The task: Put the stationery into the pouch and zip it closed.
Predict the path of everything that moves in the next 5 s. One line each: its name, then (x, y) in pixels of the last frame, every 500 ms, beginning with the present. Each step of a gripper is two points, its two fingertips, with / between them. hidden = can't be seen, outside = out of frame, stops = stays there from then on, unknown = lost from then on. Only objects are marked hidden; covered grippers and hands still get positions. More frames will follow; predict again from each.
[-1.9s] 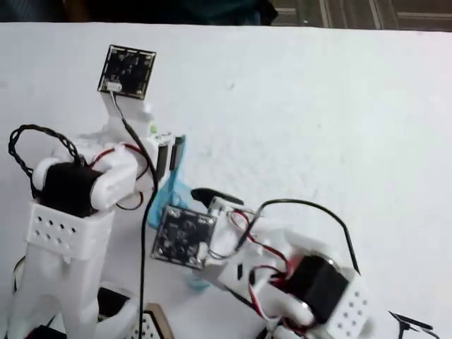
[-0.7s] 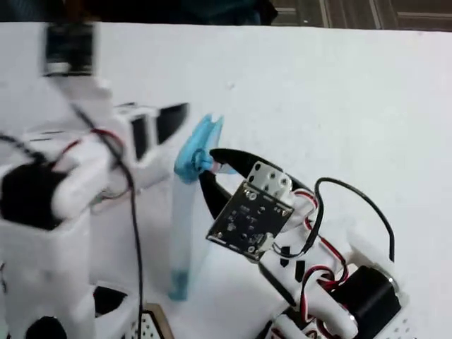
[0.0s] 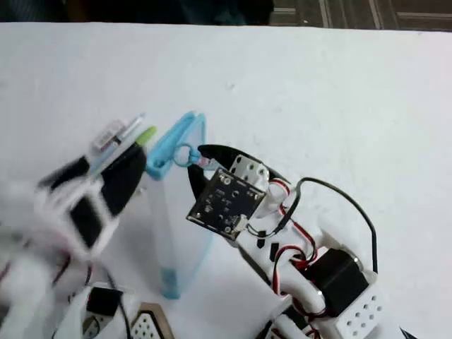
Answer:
left gripper: (139, 143)/(86, 157) (147, 150)/(106, 160) (153, 140)/(131, 147) (154, 157)/(141, 160) (149, 163)/(139, 162) (143, 169)/(137, 164) (143, 169)/(137, 164) (143, 169)/(137, 164) (143, 169)/(137, 164) (146, 168)/(140, 162) (146, 169)/(140, 162)
right gripper: (189, 165)/(198, 148) (189, 165)/(198, 148) (189, 166)/(198, 148) (192, 170)/(203, 150) (203, 177)/(220, 152) (214, 184)/(237, 155) (192, 202)/(212, 174) (197, 183)/(219, 158) (194, 183)/(206, 165) (249, 138)/(257, 129) (296, 109)/(303, 104)

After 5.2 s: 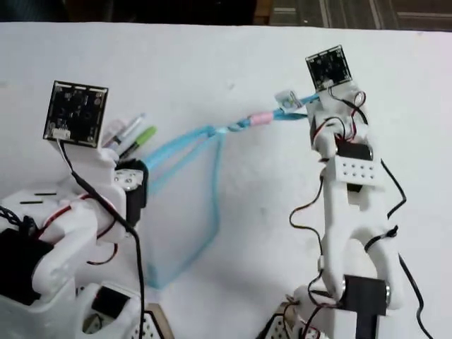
translucent blue zipper pouch: (181, 205) (182, 203) (185, 208) (185, 214) (174, 174) (177, 173) (180, 191) (175, 204) (159, 199) (157, 140) (55, 101)
left gripper: (146, 169)/(140, 162) (149, 162)/(143, 155) (161, 172)/(155, 166) (182, 200)/(178, 194) (158, 171)/(150, 161) (162, 168)/(154, 160) (173, 184)/(166, 179) (177, 202)/(169, 198) (129, 189)/(126, 182) (104, 171)/(101, 162) (27, 159)/(19, 151)
right gripper: (313, 101)/(320, 97) (278, 134)/(328, 95) (297, 133)/(344, 108) (254, 158)/(293, 113) (283, 120)/(327, 95) (274, 129)/(314, 89) (267, 142)/(306, 89) (280, 136)/(321, 90) (280, 135)/(323, 90) (281, 129)/(331, 92) (237, 139)/(274, 104)

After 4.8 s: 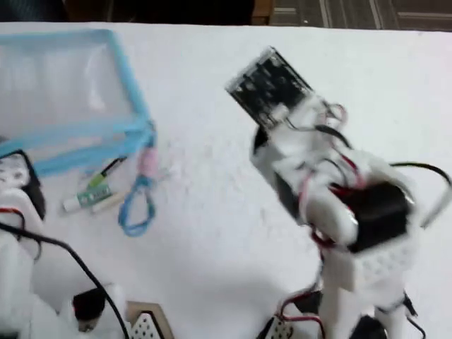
translucent blue zipper pouch: (66, 97) (33, 111) (7, 115) (4, 106) (5, 105) (13, 109) (16, 110) (16, 110) (16, 110) (25, 109) (45, 108)
white pen: (133, 191) (133, 191) (133, 191) (133, 186) (175, 168) (235, 182) (253, 198) (252, 196) (263, 178) (280, 171) (287, 185)
green and white glue stick: (90, 197) (90, 197) (90, 197) (80, 183) (76, 183) stops
right gripper: (260, 127)/(304, 92) (191, 162)/(215, 129) (139, 192)/(144, 165) (142, 190)/(143, 176) (186, 175)/(188, 165) (250, 191)/(254, 179) (239, 202)/(246, 183) (218, 196)/(224, 178) (231, 165)/(237, 156) (255, 144)/(267, 136) (283, 157)/(305, 149)

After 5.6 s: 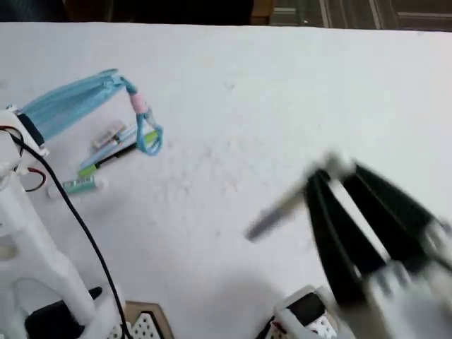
translucent blue zipper pouch: (67, 106) (67, 106) (67, 106) (67, 106) (67, 107) (67, 107) (54, 108) (31, 110) (25, 111) (19, 111) (17, 112)
white pen: (295, 201) (252, 173) (215, 131) (120, 88) (82, 102) (60, 110) hidden hidden hidden hidden hidden
left gripper: (28, 123)/(21, 115) (28, 123)/(21, 115) (28, 123)/(21, 115) (28, 123)/(21, 115) (28, 123)/(21, 115) (28, 123)/(21, 115) (19, 132)/(13, 125) (5, 147)/(0, 141) outside outside outside
right gripper: (316, 172)/(347, 164) (265, 154)/(287, 145) (223, 126)/(238, 113) (121, 79)/(138, 62) (73, 98)/(86, 81) (46, 110)/(73, 77) (92, 76)/(150, 37) (155, 44)/(215, 31) (146, 89)/(194, 79) (138, 134)/(172, 128) (135, 153)/(161, 144)

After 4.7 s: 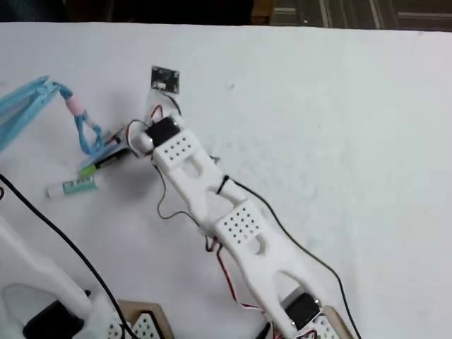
green and black pen: (119, 153) (119, 154) (119, 155) (126, 163) (139, 180) (142, 183) (142, 183) (179, 194) (216, 205) (238, 212) (233, 209)
green and white glue stick: (76, 186) (76, 186) (76, 186) (76, 190) (76, 197) stops
right gripper: (134, 153)/(164, 147) (135, 154)/(159, 142) (135, 155)/(155, 138) (149, 156)/(163, 141) (168, 157)/(184, 140) (166, 172)/(177, 155) (160, 191)/(164, 174) (198, 205)/(202, 191) (236, 220)/(240, 208) (239, 221)/(245, 207) (202, 206)/(210, 186)

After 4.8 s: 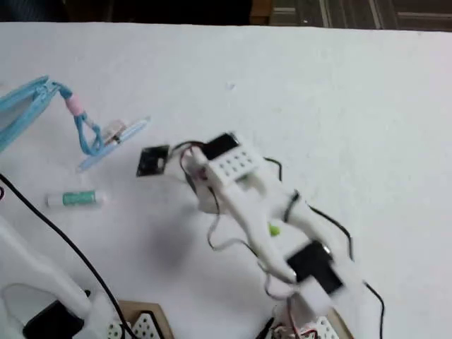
translucent blue zipper pouch: (17, 112) (17, 112) (17, 112) (17, 112) (17, 112) (28, 116) (35, 118) (35, 119) (33, 120) (23, 122) (13, 124)
green and black pen: (238, 211) (225, 206) (220, 203) (205, 146) (208, 112) (161, 92) (76, 81) (43, 97) hidden hidden hidden
right gripper: (209, 210)/(218, 191) (191, 199)/(200, 180) (188, 189)/(194, 181) (185, 121)/(194, 116) (211, 73)/(226, 73) (173, 71)/(191, 64) (84, 73)/(103, 60) (38, 96)/(57, 78) (44, 132)/(80, 92) (68, 162)/(102, 119) (91, 191)/(124, 145)

